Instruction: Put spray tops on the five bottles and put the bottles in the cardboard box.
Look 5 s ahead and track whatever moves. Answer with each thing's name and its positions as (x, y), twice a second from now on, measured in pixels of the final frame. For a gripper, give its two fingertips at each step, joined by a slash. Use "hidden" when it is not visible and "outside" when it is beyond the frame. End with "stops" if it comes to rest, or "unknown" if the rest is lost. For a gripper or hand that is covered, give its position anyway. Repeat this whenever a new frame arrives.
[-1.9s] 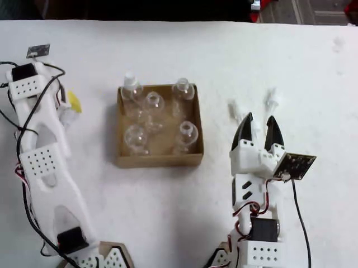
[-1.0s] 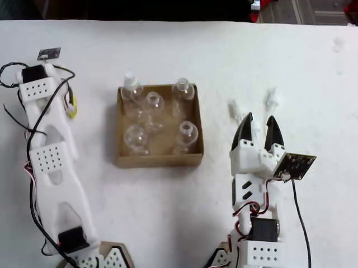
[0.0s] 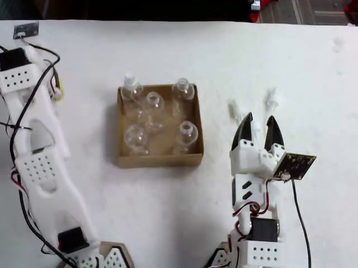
white spray top: hidden hidden hidden (86, 75) (99, 76) (113, 76) (122, 81) (128, 91) (132, 107) (132, 113) (128, 113)
left gripper: (50, 101)/(60, 99) (70, 101)/(81, 100) (77, 96)/(89, 94) (83, 63)/(100, 63) (96, 64)/(112, 65) (109, 66)/(124, 67) (117, 71)/(132, 72) (123, 82)/(137, 83) (127, 99)/(142, 100) (128, 106)/(142, 106) (124, 106)/(137, 106)

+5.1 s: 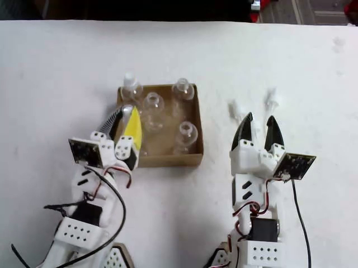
white spray top: (127, 113) (128, 115) (127, 122) (126, 128) (125, 130) (129, 131) hidden hidden hidden (129, 131) (129, 131)
left gripper: (123, 106)/(136, 106) (123, 108)/(137, 108) (125, 112)/(139, 112) (126, 115)/(141, 116) (126, 116)/(141, 117) (126, 112)/(150, 117) (114, 95)/(152, 99) (96, 108)/(133, 107) (78, 120)/(113, 114) (64, 130)/(97, 120) (63, 127)/(98, 119)
right gripper: (251, 112)/(272, 116) (251, 112)/(272, 116) (251, 112)/(272, 116) (251, 112)/(272, 116) (251, 112)/(272, 116) (251, 112)/(272, 115) (251, 112)/(272, 115) (251, 111)/(273, 114) (251, 111)/(273, 113) (253, 110)/(275, 113) (260, 109)/(282, 113)

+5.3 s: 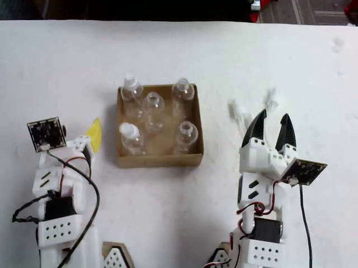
white spray top: (129, 131) (148, 138) (166, 144) (181, 150) stops
clear plastic bottle: (134, 141) (140, 141) (146, 141) (151, 141) stops
clear plastic bottle: (182, 98) (175, 96) (168, 94) (162, 92) stops
clear plastic bottle: (186, 137) (185, 130) (183, 122) (182, 116) stops
left gripper: (63, 125)/(98, 118) (72, 129)/(100, 125) (81, 133)/(102, 133) (88, 137)/(103, 139) stops
right gripper: (265, 109)/(286, 113) (260, 109)/(283, 113) (256, 110)/(279, 112) (252, 111)/(276, 111) (252, 111)/(276, 111) (252, 111)/(276, 111) (252, 111)/(276, 111) (252, 111)/(276, 111) (252, 111)/(276, 111) (252, 111)/(276, 111) (246, 111)/(272, 111)

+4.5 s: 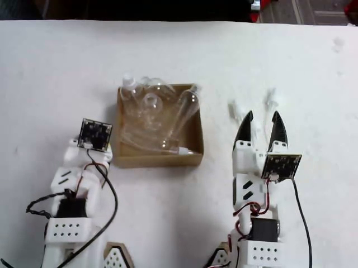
clear plastic bottle: (162, 92) (162, 92) (162, 92) (162, 92) hidden hidden hidden hidden hidden hidden (181, 99)
right gripper: (252, 111)/(276, 111) (246, 111)/(272, 111) (216, 106)/(241, 101) (178, 76)/(202, 68) (161, 85)/(182, 74) (149, 90)/(169, 78) (149, 89)/(169, 80) (151, 91)/(167, 82) (153, 92)/(166, 85) (160, 90)/(172, 84) (172, 86)/(185, 82)

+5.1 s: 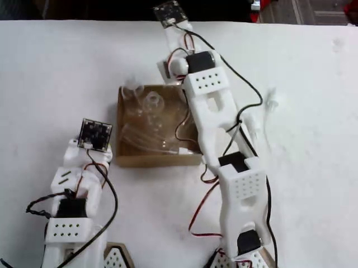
left gripper: (88, 137)/(103, 139) (88, 137)/(103, 139) (88, 137)/(103, 139) (88, 137)/(103, 139) (88, 137)/(103, 139) (87, 136)/(101, 138) (77, 133)/(87, 134) (72, 131)/(83, 130) (63, 130)/(94, 128) stops
right gripper: (176, 85)/(189, 81) (186, 84)/(199, 82) (187, 85)/(200, 83) (189, 89)/(204, 86) (189, 91)/(211, 86) (186, 90)/(209, 85) (164, 123)/(184, 111) (153, 142)/(172, 128) (150, 145)/(167, 130) (148, 146)/(161, 132) (149, 145)/(160, 132)

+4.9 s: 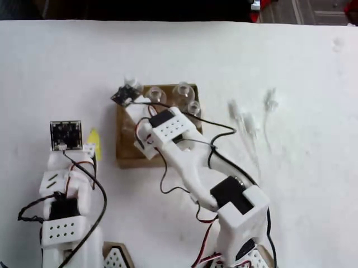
clear plastic bottle: (151, 136) (149, 133) (142, 123) (191, 110) (227, 105) (247, 121) hidden hidden hidden (277, 169) (277, 169)
right gripper: (149, 145)/(160, 133) (148, 143)/(159, 131) (148, 136)/(161, 122) (198, 128)/(213, 115) (232, 125)/(248, 113) (248, 137)/(263, 127) (246, 146)/(264, 133) (237, 146)/(260, 128) (234, 143)/(255, 124) (213, 158)/(228, 133) (208, 164)/(218, 138)

